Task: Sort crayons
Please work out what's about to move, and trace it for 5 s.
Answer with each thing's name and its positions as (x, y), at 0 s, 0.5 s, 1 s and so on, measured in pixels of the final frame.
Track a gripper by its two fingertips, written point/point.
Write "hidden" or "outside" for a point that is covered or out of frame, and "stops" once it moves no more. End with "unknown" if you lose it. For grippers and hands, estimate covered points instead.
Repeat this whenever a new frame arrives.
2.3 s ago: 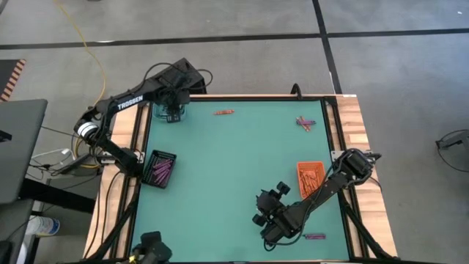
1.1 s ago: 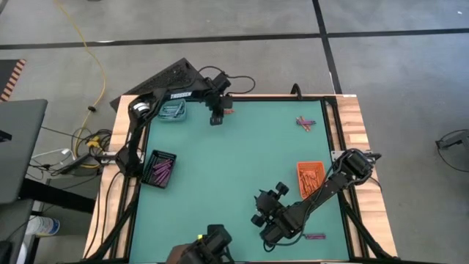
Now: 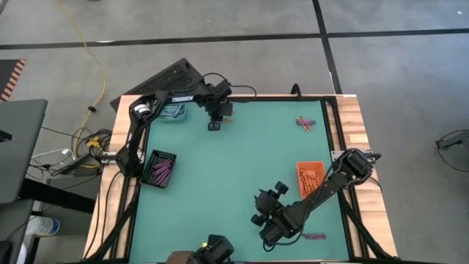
orange crayon: (224, 120) (228, 124) (235, 141) (237, 162) (225, 168) (221, 169) (225, 178) (232, 185) (237, 187) stops
dark blue crayon: (306, 121) (306, 121) (306, 121) (306, 121) (305, 121) (305, 112) (307, 107) (305, 113) stops
robot's left gripper: (219, 123)/(219, 123) (224, 123)/(224, 123) (235, 140)/(235, 140) (237, 161)/(237, 161) (224, 164)/(224, 164) (220, 166)/(220, 166) (226, 176)/(226, 176) (233, 183)/(233, 183) (239, 184)/(239, 184) (239, 184)/(239, 184) (240, 180)/(240, 180)
robot's right gripper: (255, 195)/(259, 189) (255, 195)/(259, 189) (261, 190)/(265, 185) (266, 181)/(270, 177) (263, 177)/(267, 172) (239, 173)/(241, 166) (237, 183)/(240, 175) (236, 188)/(238, 180) (236, 191)/(238, 183) (235, 189)/(237, 183) (236, 187)/(236, 187)

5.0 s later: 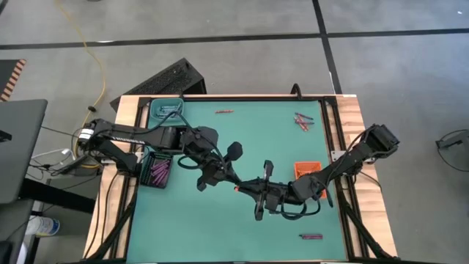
orange crayon: (237, 186) (256, 175) (267, 169) hidden hidden hidden hidden hidden hidden hidden hidden
robot's left gripper: (240, 180)/(240, 180) (229, 168)/(223, 175) (222, 186)/(217, 192) (223, 195)/(218, 201) (223, 195)/(218, 201) (223, 195)/(218, 201) (223, 195)/(217, 201) (221, 195)/(216, 201) (221, 195)/(216, 201) (219, 195)/(214, 200) (212, 202)/(206, 208)
robot's right gripper: (236, 187)/(236, 187) (249, 168)/(249, 168) (274, 167)/(274, 167) (303, 166)/(303, 166) (307, 172)/(307, 172) (307, 173)/(307, 173) (307, 173)/(307, 172) (307, 173)/(307, 173) (309, 176)/(309, 176) (308, 176)/(312, 174) (296, 173)/(300, 170)

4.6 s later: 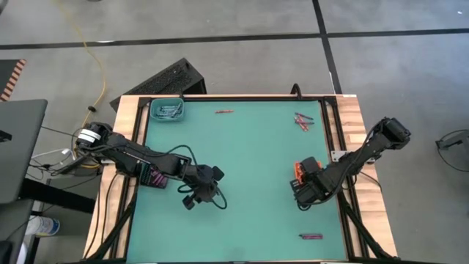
robot's left gripper: (219, 195)/(213, 201) (213, 200)/(208, 206) (223, 203)/(219, 210) (226, 205)/(221, 211) (228, 199)/(224, 206) stops
robot's right gripper: (307, 176)/(312, 174) (294, 175)/(298, 172) (292, 215)/(293, 210) (312, 239)/(313, 234) (320, 236)/(321, 230) (318, 231)/(318, 225) (317, 227)/(318, 222) (311, 235)/(312, 229) stops

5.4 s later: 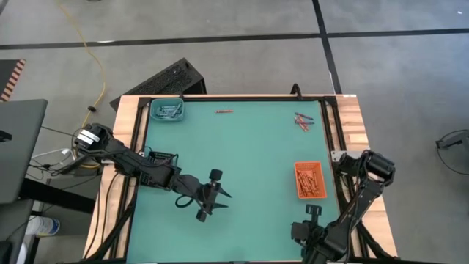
dark purple crayon: hidden (289, 213) (271, 205) (255, 203) (242, 202) (238, 200) (235, 200) (233, 200) (216, 180) hidden hidden
robot's left gripper: (231, 198)/(229, 206) (233, 197)/(231, 206) (238, 193)/(236, 202) (236, 191)/(235, 201) (236, 194)/(235, 204) (233, 201)/(232, 208) (233, 204)/(233, 206) (235, 205)/(235, 205) (223, 183)/(223, 183) (182, 152)/(182, 153) (163, 159)/(164, 159)
robot's right gripper: (303, 225)/(303, 225) (289, 212)/(289, 212) (271, 203)/(271, 203) (251, 200)/(251, 200) (235, 198)/(235, 198) (234, 196)/(234, 196) (233, 197)/(233, 197) (235, 196)/(235, 192) (244, 186)/(245, 180) (251, 183)/(252, 177) (256, 187)/(258, 181)

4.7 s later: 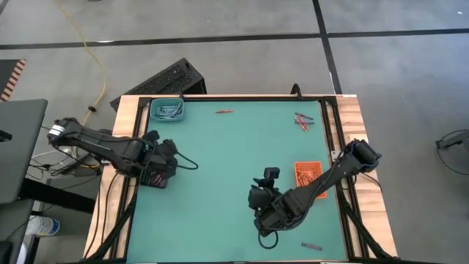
purple crayon: (311, 246) (311, 246) hidden (311, 246) (311, 246) (311, 246) (311, 246) (311, 246) hidden (270, 232) (249, 224)
robot's left gripper: (170, 152)/(171, 153) (161, 160)/(161, 161) (164, 159)/(167, 164) (173, 158)/(177, 165) (194, 163)/(196, 171) (212, 181)/(211, 189) (219, 193)/(218, 201) (221, 194)/(219, 202) (225, 200)/(222, 209) (230, 205)/(227, 214) (224, 208)/(222, 218)
robot's right gripper: (252, 184)/(253, 178) (265, 192)/(266, 186) (288, 220)/(289, 213) (309, 241)/(309, 234) (311, 248)/(311, 241) (315, 251)/(315, 244) (315, 251)/(316, 244) (313, 247)/(313, 246) (308, 244)/(308, 244) (278, 234)/(278, 234) (252, 222)/(252, 222)

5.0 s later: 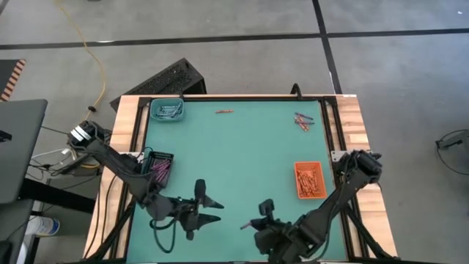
purple crayon: (249, 224) (227, 227) (222, 223) (220, 223) (216, 216) (193, 174) hidden hidden hidden (160, 169) (160, 169)
robot's left gripper: (224, 208)/(222, 218) (223, 219)/(220, 228) (219, 231)/(217, 236) (219, 231)/(218, 235) (219, 232)/(219, 233) (210, 183)/(210, 184) (170, 152)/(170, 152) (162, 162)/(163, 163) (167, 158)/(170, 163) (187, 137)/(190, 143) (199, 118)/(201, 124)
robot's right gripper: (252, 222)/(252, 222) (228, 222)/(228, 222) (222, 220)/(222, 220) (220, 222)/(220, 222) (220, 222)/(220, 222) (240, 206)/(238, 199) (248, 200)/(247, 194) (249, 197)/(249, 190) (250, 198)/(249, 192) (248, 197)/(248, 190) (252, 188)/(252, 182)

